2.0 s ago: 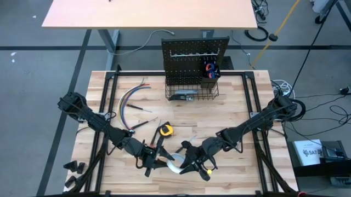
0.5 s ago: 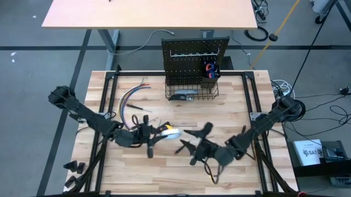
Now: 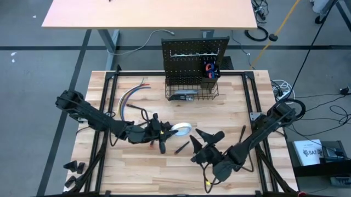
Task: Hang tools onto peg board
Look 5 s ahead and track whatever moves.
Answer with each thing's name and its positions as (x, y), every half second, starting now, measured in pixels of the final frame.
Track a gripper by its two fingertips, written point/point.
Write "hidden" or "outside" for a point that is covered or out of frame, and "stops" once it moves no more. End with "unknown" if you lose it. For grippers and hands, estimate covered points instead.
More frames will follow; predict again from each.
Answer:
white tape roll: (181, 129) (182, 129) (181, 129) (187, 124) (201, 111) (212, 97) (211, 101) (202, 99) (201, 93) (201, 88) (205, 89)
robot's left gripper: (177, 127)/(178, 130) (178, 127)/(178, 130) (178, 127)/(178, 130) (177, 126)/(178, 130) (168, 120)/(170, 126) (167, 120)/(169, 126) (167, 119)/(169, 125) (168, 114)/(170, 120) stops
robot's right gripper: (191, 134)/(196, 128) (186, 128)/(192, 122) (186, 124)/(189, 121) (188, 122)/(189, 121) (204, 109)/(205, 108) (218, 93)/(219, 92) (218, 93)/(219, 93) (203, 96)/(203, 95) (204, 86)/(204, 86) (203, 83)/(204, 82) (206, 83)/(206, 82)

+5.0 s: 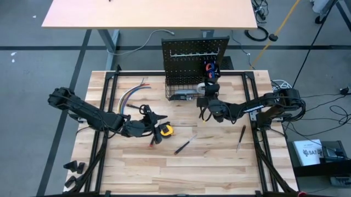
white tape roll: (205, 89) (206, 91) (207, 92) stops
robot's left gripper: (168, 116)/(170, 122) (168, 116)/(170, 122) (168, 116)/(170, 122) (167, 116)/(170, 122) (167, 117)/(169, 122) (167, 117)/(169, 123) (168, 122)/(170, 128) (168, 125)/(170, 131) (169, 125)/(170, 131) (169, 127)/(170, 133) (171, 133)/(171, 140)
robot's right gripper: (206, 83)/(206, 82) (208, 87)/(208, 84) (210, 88)/(211, 84) (208, 94)/(208, 90) (209, 96)/(210, 92) (204, 106)/(206, 101) (197, 165)/(194, 160) (241, 189)/(245, 185) (241, 148)/(247, 144) (220, 115)/(225, 110) (204, 138)/(207, 129)

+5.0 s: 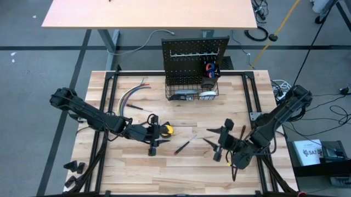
yellow and black tape measure: (166, 130) (166, 130) (166, 130) (166, 130) (167, 130) (168, 134) (168, 138) stops
robot's left gripper: (171, 133)/(171, 140) (166, 135)/(166, 141) (160, 131)/(161, 137) (156, 129)/(157, 134) (155, 126)/(156, 131) (161, 128)/(163, 133) (160, 126)/(161, 131) (161, 133)/(161, 138) (159, 131)/(160, 136) (160, 132)/(161, 137) (162, 133)/(163, 138)
robot's right gripper: (204, 138)/(207, 129) (193, 146)/(195, 137) (189, 138)/(191, 130) (177, 139)/(178, 132) (176, 125)/(177, 121) (176, 135)/(176, 135) (179, 135)/(179, 134) (175, 149)/(175, 149) (171, 147)/(171, 147) stops

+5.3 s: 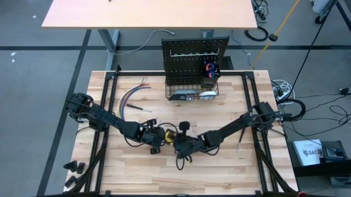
robot's right gripper: (170, 136)/(170, 136) (173, 139)/(173, 139) (173, 134)/(173, 134) (172, 134)/(172, 134) (172, 134)/(172, 134) (173, 131)/(173, 131) (176, 127)/(176, 127) (177, 125)/(177, 125) (181, 126)/(181, 126) (178, 125)/(178, 125) (171, 136)/(171, 136)

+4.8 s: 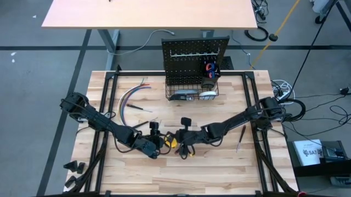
yellow and black tape measure: (171, 141) (171, 141) (171, 141) (172, 138) (172, 136) (170, 133) (165, 134) (162, 137) stops
robot's left gripper: (167, 135)/(166, 141) (166, 135)/(166, 141) (166, 135)/(166, 141) (166, 137)/(166, 142) (167, 137)/(166, 143) (167, 134)/(166, 140) (166, 131)/(166, 137) (163, 131)/(163, 137) (155, 130)/(155, 136) stops
robot's right gripper: (172, 135)/(172, 135) (171, 136)/(171, 136) (171, 136)/(171, 136) (173, 131)/(173, 131) (174, 130)/(174, 130) (176, 124)/(176, 124) (178, 125)/(178, 125) (174, 127)/(174, 127) (164, 132)/(164, 132) (164, 130)/(164, 130) (160, 132)/(160, 132)

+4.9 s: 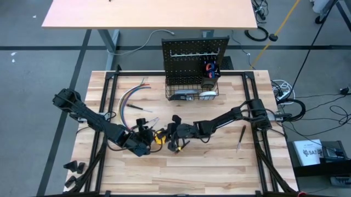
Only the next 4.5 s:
yellow and black tape measure: (161, 137) (161, 137) (163, 136) (163, 134) (164, 132) (165, 132) stops
black screwdriver with red cap: (149, 131) (151, 132) (155, 134) stops
robot's left gripper: (155, 131)/(156, 136) (155, 131)/(156, 136) (155, 131)/(156, 137) (155, 132)/(156, 138) (158, 133)/(158, 139) (157, 131)/(157, 137) (155, 121)/(157, 126) (156, 120)/(158, 125) (159, 124)/(160, 129) (159, 128)/(160, 133)
robot's right gripper: (160, 132)/(160, 132) (162, 133)/(162, 133) (166, 131)/(166, 131) (171, 127)/(171, 127) (172, 126)/(172, 126) (176, 125)/(176, 125) (173, 145)/(173, 145) (167, 141)/(167, 141) (172, 136)/(172, 136) (180, 131)/(180, 131)

